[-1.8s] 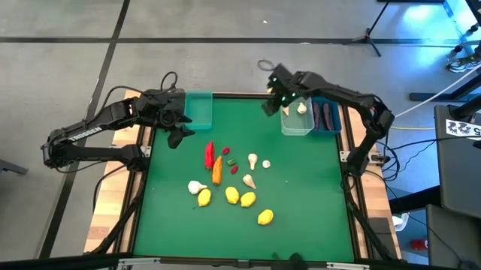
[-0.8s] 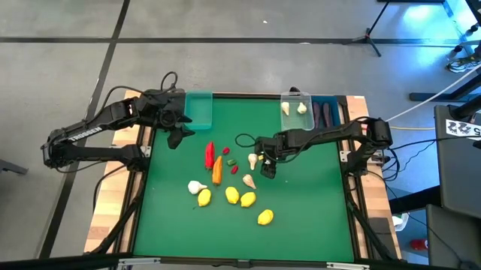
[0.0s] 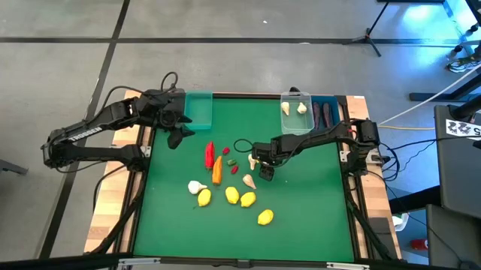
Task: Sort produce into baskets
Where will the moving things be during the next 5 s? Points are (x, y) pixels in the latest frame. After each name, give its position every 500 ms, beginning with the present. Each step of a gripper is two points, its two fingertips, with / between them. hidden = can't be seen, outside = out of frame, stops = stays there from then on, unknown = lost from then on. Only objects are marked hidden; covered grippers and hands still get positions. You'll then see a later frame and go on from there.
robot's left gripper: (192, 122)/(194, 133) (192, 122)/(194, 133) (192, 122)/(194, 133) (192, 122)/(194, 133) (192, 122)/(194, 133) (191, 121)/(195, 131) (190, 118)/(195, 127) (188, 115)/(195, 123) (187, 113)/(194, 120) (189, 114)/(196, 121) (193, 115)/(200, 123)
robot's right gripper: (265, 170)/(270, 158) (266, 167)/(268, 162) (257, 164)/(259, 159) (256, 147)/(259, 142) (270, 126)/(272, 122) (288, 104)/(292, 101) (293, 105)/(297, 102) (299, 102)/(303, 98) (294, 103)/(298, 98) (292, 103)/(297, 97) (276, 117)/(279, 109)

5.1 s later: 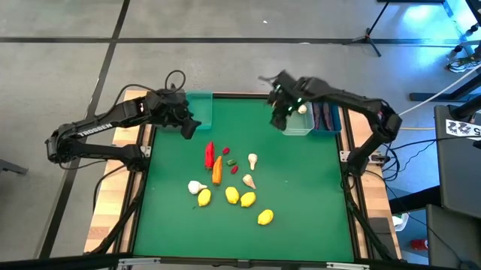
robot's left gripper: (194, 116)/(201, 123) (196, 122)/(201, 131) (187, 124)/(189, 135) (174, 117)/(177, 127) (176, 124)/(178, 131) stops
robot's right gripper: (270, 124)/(273, 116) (241, 146)/(245, 136) (238, 145)/(245, 138) (252, 142)/(261, 137) (253, 142)/(262, 137) (248, 154)/(261, 147) (247, 165)/(259, 157) (250, 165)/(258, 160) (253, 166)/(255, 164) (254, 157)/(255, 156) (275, 128)/(277, 127)

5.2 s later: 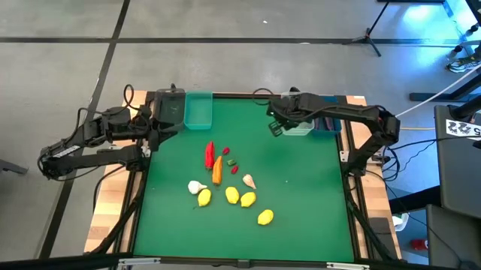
robot's right gripper: (287, 123)/(289, 122) (300, 118)/(303, 117) (289, 119)/(299, 115) (254, 145)/(259, 139) (250, 176)/(256, 166) (244, 184)/(252, 173) (246, 183)/(251, 175) (247, 175)/(251, 170) (278, 127)/(283, 122) (295, 112)/(302, 109) (284, 114)/(294, 110)

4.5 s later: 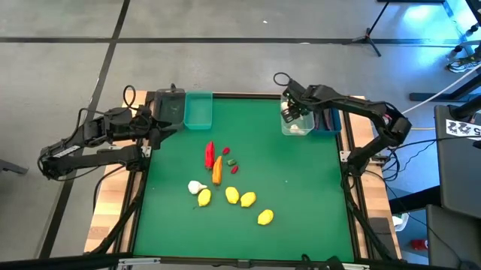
large white garlic bulb: (196, 187) (196, 187) (196, 187) (196, 187) (196, 187) (196, 187) (197, 187) (202, 174) (218, 136) (249, 110) (279, 101)
robot's left gripper: (172, 124)/(177, 130) (172, 123)/(177, 129) (186, 150)/(186, 159) (193, 168)/(193, 180) (197, 180)/(196, 193) (195, 180)/(195, 193) (196, 181)/(196, 193) (201, 171)/(202, 183) (219, 125)/(223, 136) (248, 105)/(253, 115) (279, 98)/(283, 107)
robot's right gripper: (295, 112)/(302, 109) (284, 114)/(294, 110) (264, 134)/(270, 126) (265, 133)/(272, 126) (266, 132)/(273, 124) (266, 132)/(273, 124) (266, 132)/(273, 124) (266, 127)/(273, 120) (264, 108)/(271, 103) (281, 83)/(285, 76) (282, 84)/(286, 76)

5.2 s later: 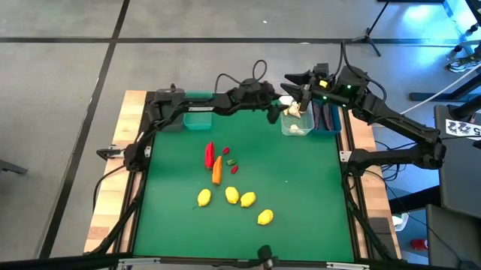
large white garlic bulb: (287, 100) (295, 109) (301, 120) stops
robot's left gripper: (285, 98)/(289, 107) (294, 105)/(298, 115) (289, 99)/(294, 110) (272, 90)/(270, 105) (214, 120)/(213, 135) (204, 133)/(211, 145) (190, 139)/(203, 146) (190, 142)/(204, 145) (190, 144)/(205, 147) (192, 147)/(207, 148) (200, 150)/(214, 152)
robot's right gripper: (282, 83)/(286, 76) (282, 84)/(286, 77) (281, 89)/(284, 81) (287, 89)/(290, 81) (286, 92)/(290, 84) (281, 95)/(285, 87) (277, 96)/(281, 88) stops

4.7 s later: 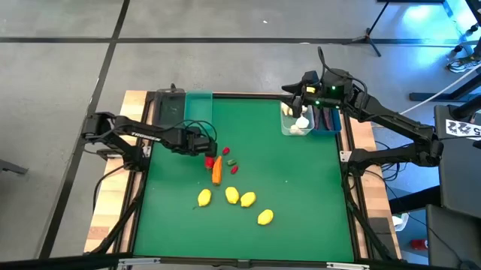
large red pepper: (210, 155) (209, 155) (209, 155) (208, 155) (208, 155) (208, 155) (208, 155) (208, 155) (207, 148) (206, 128) (206, 109)
robot's left gripper: (194, 148)/(209, 150) (200, 151)/(214, 152) (200, 150)/(214, 153) (204, 149)/(218, 152) (206, 149)/(219, 153) (206, 148)/(219, 153) (206, 152)/(219, 157) (206, 153)/(216, 157) (208, 157)/(214, 159) (210, 149)/(216, 150) (204, 108)/(210, 108)

